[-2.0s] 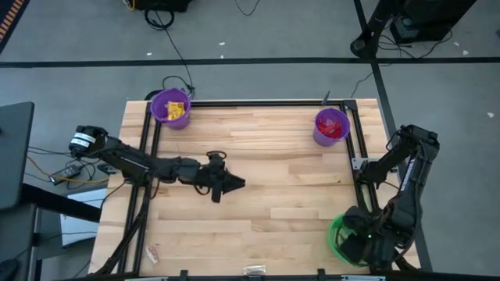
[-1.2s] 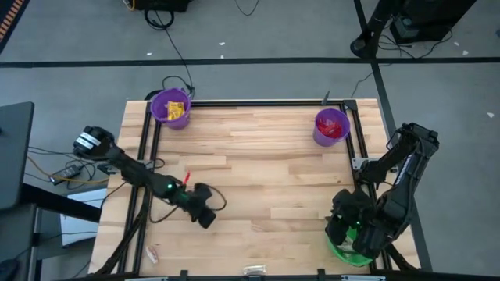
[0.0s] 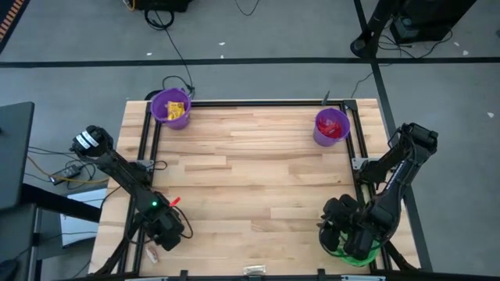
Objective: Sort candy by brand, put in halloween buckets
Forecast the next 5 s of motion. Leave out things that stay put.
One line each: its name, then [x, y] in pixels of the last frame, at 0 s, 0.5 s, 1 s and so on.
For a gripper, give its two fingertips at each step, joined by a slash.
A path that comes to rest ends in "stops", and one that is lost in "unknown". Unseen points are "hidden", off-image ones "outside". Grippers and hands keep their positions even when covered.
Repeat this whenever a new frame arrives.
small white candy packet: [152, 254] hidden hidden hidden hidden hidden [232, 226] [232, 226] hidden hidden [253, 204]
robot's left gripper: [153, 241]/[158, 245] [145, 244]/[150, 252] [144, 247]/[147, 255] [145, 246]/[147, 255] [145, 252]/[145, 252] [180, 254]/[180, 254] [230, 221]/[230, 221] [227, 222]/[227, 225] [230, 219]/[228, 230] [236, 218]/[236, 220] [255, 205]/[255, 207]
robot's right gripper: [318, 224]/[322, 217] [317, 224]/[321, 216] [316, 224]/[321, 217] [319, 225]/[323, 218] [319, 225]/[323, 218] [315, 223]/[320, 217] [285, 221]/[288, 213] [277, 214]/[279, 206] [279, 218]/[281, 211] [279, 223]/[281, 216] [266, 216]/[266, 209]

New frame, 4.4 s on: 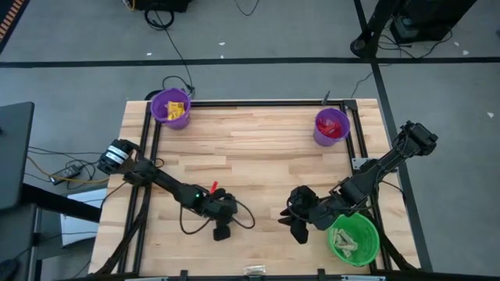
small white candy packet: hidden [251, 205] [259, 202] [261, 199] [261, 198] [267, 199] [303, 219] [331, 242] hidden hidden [344, 243]
robot's left gripper: [231, 218]/[232, 221] [251, 206]/[251, 208] [262, 203]/[261, 205] [263, 200]/[262, 203] [263, 198]/[263, 200] [264, 192]/[263, 199] [259, 203]/[258, 210] [261, 204]/[260, 212] [257, 222]/[256, 230] [246, 247]/[243, 256] [248, 266]/[246, 275]
robot's right gripper: [279, 221]/[281, 214] [267, 222]/[267, 215] [268, 215]/[268, 205] [263, 200]/[264, 190] [261, 196]/[262, 193] [264, 193]/[264, 193] [301, 214]/[301, 214] [336, 241]/[336, 240] [353, 240]/[355, 236] [333, 223]/[335, 218] [318, 221]/[319, 215]

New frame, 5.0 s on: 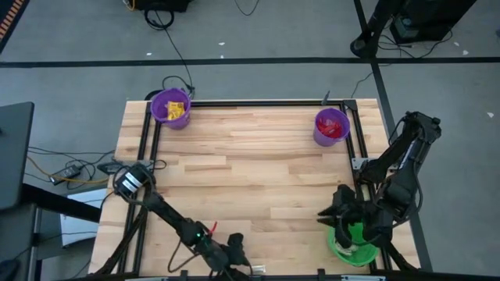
white wrapped candy bar: [255, 270] [255, 270] [255, 270] [256, 267] [258, 264] [275, 246] [289, 219] [290, 217] [289, 205] [282, 192] [278, 187]
robot's left gripper: [248, 266]/[246, 275] [250, 260]/[249, 270] [249, 256]/[248, 266] [250, 265]/[249, 274] [249, 264]/[249, 266] [264, 248]/[264, 248] [281, 221]/[281, 221] [282, 222]/[282, 222] [283, 215]/[283, 215] [278, 198]/[278, 198] [274, 195]/[274, 195]
robot's right gripper: [318, 221]/[319, 215] [305, 210]/[305, 205] [303, 209]/[303, 203] [303, 209]/[303, 203] [304, 213]/[304, 207] [304, 216]/[304, 211] [301, 212]/[301, 206] [299, 216]/[299, 205] [295, 214]/[294, 202] [299, 203]/[301, 196] [297, 198]/[300, 191]

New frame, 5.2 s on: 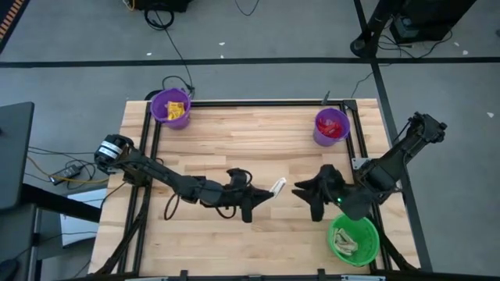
white wrapped candy bar: [278, 187] [277, 183] [279, 185] [282, 188] [292, 199] [330, 236] [342, 232] hidden [341, 230] stops
robot's left gripper: [273, 195]/[273, 195] [272, 188]/[272, 188] [272, 188]/[272, 188] [272, 187]/[273, 189] [264, 204]/[265, 213] [253, 207]/[256, 215] [258, 211]/[259, 218] [239, 181]/[239, 191] [213, 161]/[212, 169] [193, 155]/[193, 155] [196, 150]/[196, 150]
robot's right gripper: [292, 190]/[295, 184] [283, 176]/[286, 173] [276, 180]/[280, 177] [277, 178]/[278, 178] [290, 196]/[290, 196] [335, 237]/[335, 237] [352, 230]/[355, 226] [315, 222]/[316, 214] [285, 174]/[287, 167] [274, 164]/[274, 164] [289, 158]/[289, 157]

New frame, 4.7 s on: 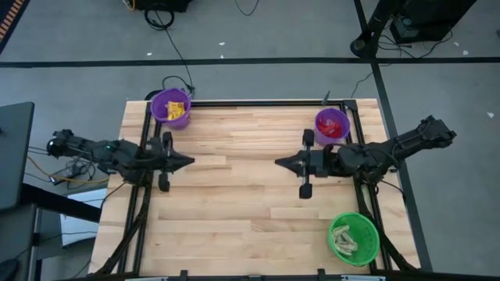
robot's left gripper: [195, 161]/[195, 161] [194, 145]/[194, 145] [198, 143]/[198, 143] [194, 140]/[194, 140] [182, 141]/[182, 141] [185, 149]/[185, 149] [193, 152]/[193, 152] [194, 153]/[194, 153] stops
robot's right gripper: [275, 163]/[275, 162] [296, 155]/[296, 155] [305, 154]/[305, 154] [304, 156]/[304, 156] [310, 156]/[310, 156] [316, 159]/[316, 159] [316, 160]/[316, 160] [312, 160]/[312, 160] [312, 163]/[312, 162] [312, 157]/[312, 157] [313, 157]/[313, 157]

